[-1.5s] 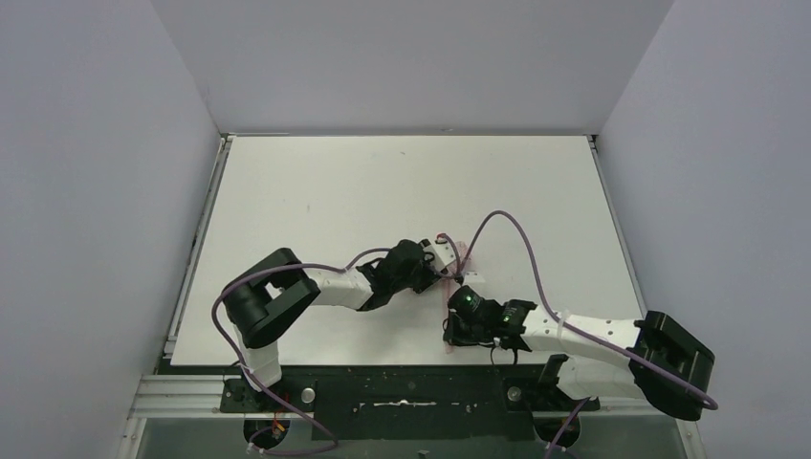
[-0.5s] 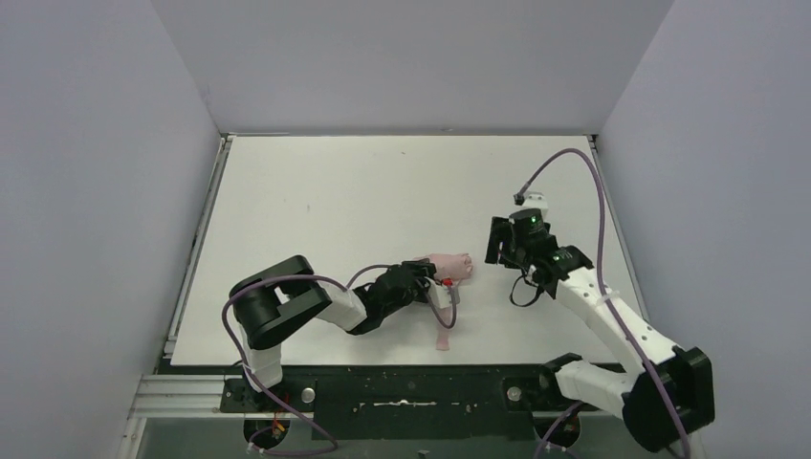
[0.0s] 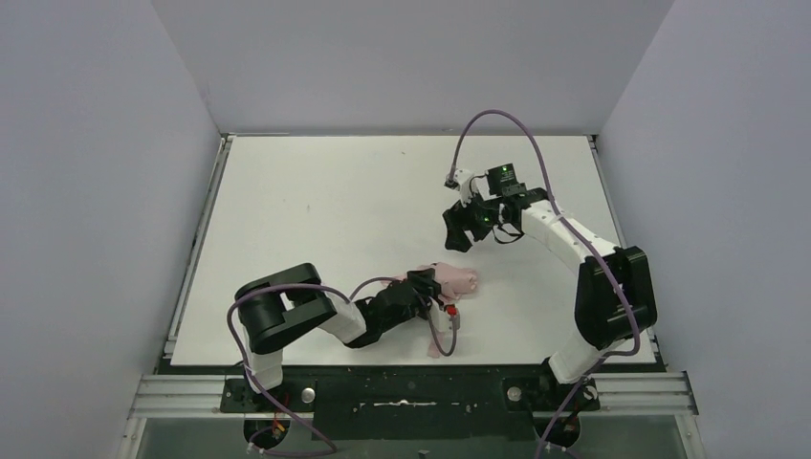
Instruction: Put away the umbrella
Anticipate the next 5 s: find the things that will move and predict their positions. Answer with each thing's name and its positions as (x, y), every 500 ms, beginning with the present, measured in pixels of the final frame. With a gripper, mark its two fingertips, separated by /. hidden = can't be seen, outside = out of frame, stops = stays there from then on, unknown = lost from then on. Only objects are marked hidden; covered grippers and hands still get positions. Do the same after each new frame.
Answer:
robot's left gripper: (434, 273)/(434, 286) (435, 274)/(434, 286) (434, 275)/(434, 287) (426, 272)/(430, 305) (389, 259)/(412, 291) (346, 222)/(377, 241) (386, 215)/(403, 235) (413, 247)/(422, 269) (415, 262)/(423, 284) (419, 274)/(422, 284) (415, 277)/(419, 287)
robot's right gripper: (447, 246)/(463, 228) (453, 274)/(460, 255) (449, 286)/(452, 275) (444, 289)/(448, 278) (443, 285)/(447, 271) (437, 285)/(439, 270) (437, 285)/(439, 270) (437, 285)/(439, 271) (438, 285)/(439, 271) (437, 285)/(439, 271) (444, 289)/(450, 263)

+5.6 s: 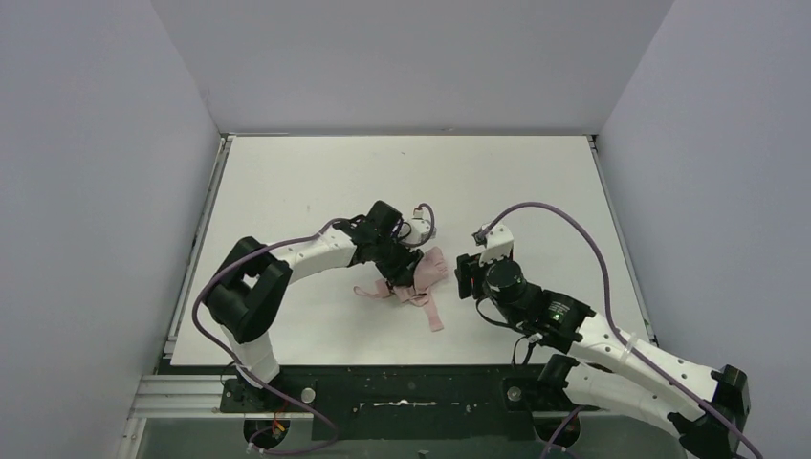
robot's left gripper: (403, 272)/(410, 282) (408, 272)/(414, 285) (417, 275)/(417, 289) (419, 275)/(417, 288) (421, 275)/(418, 288) (421, 275)/(418, 288) (416, 268)/(415, 301) (378, 248)/(397, 282) (352, 216)/(377, 234) (398, 234)/(408, 251) (406, 264)/(412, 282)
robot's right gripper: (456, 270)/(481, 261) (483, 251)/(514, 253) (474, 231)/(498, 226) (434, 268)/(446, 250) (434, 284)/(444, 265) (431, 291)/(438, 278) (432, 287)/(437, 278) (433, 284)/(437, 274) (432, 285)/(434, 273) stops

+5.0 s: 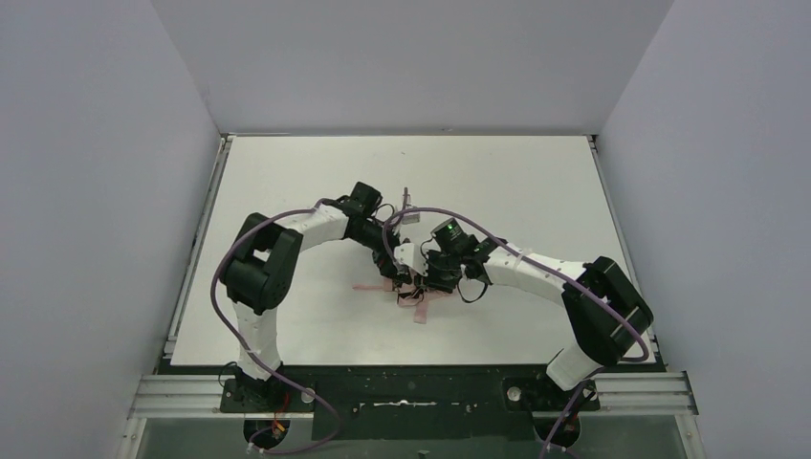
robot's left gripper: (406, 264)/(412, 281) (412, 274)/(416, 287) (412, 280)/(415, 287) (414, 283)/(416, 290) (415, 288)/(422, 293) stops
robot's right gripper: (430, 286)/(431, 273) (430, 286)/(430, 273) (429, 285)/(430, 273) (434, 287)/(438, 259) (451, 274)/(475, 265) (465, 294)/(480, 306) (463, 305)/(473, 317) (455, 299)/(462, 310) (454, 297)/(460, 307) stops

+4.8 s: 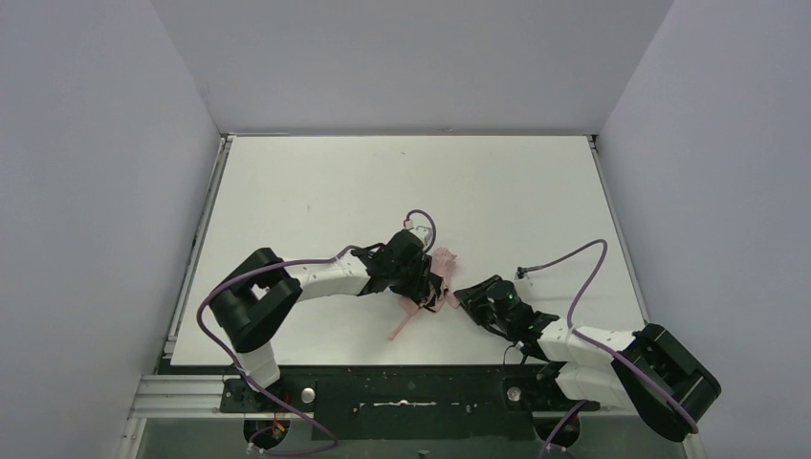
robot's right gripper: (456, 292)/(460, 300) (450, 294)/(455, 300) (456, 294)/(458, 297) (470, 300)/(472, 302) (476, 300)/(479, 302) (462, 276)/(464, 278) (448, 266)/(449, 267) (441, 261)/(443, 262) (433, 253)/(435, 255) (430, 246)/(432, 249) (468, 230)/(476, 237)

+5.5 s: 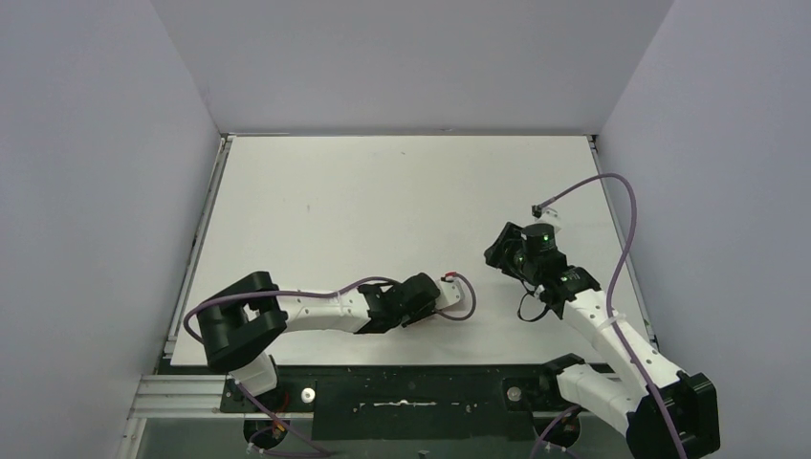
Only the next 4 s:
pink folding umbrella: (423, 303) hidden (405, 274) (407, 276) (408, 276) (413, 273) stops
robot's left gripper: (410, 295)/(415, 305) (401, 278)/(413, 304) (366, 253)/(390, 268) (357, 291)/(362, 291) (358, 300)/(360, 300) (375, 291)/(377, 291) (383, 272)/(384, 272) (352, 234)/(368, 235) (275, 247)/(309, 243)
robot's right gripper: (486, 252)/(506, 260) (482, 263)/(508, 269) (474, 251)/(498, 254) (455, 244)/(468, 242) (455, 259)/(458, 259) (443, 271)/(446, 270) (452, 269)/(455, 268) (488, 239)/(506, 239) (515, 220)/(561, 226)

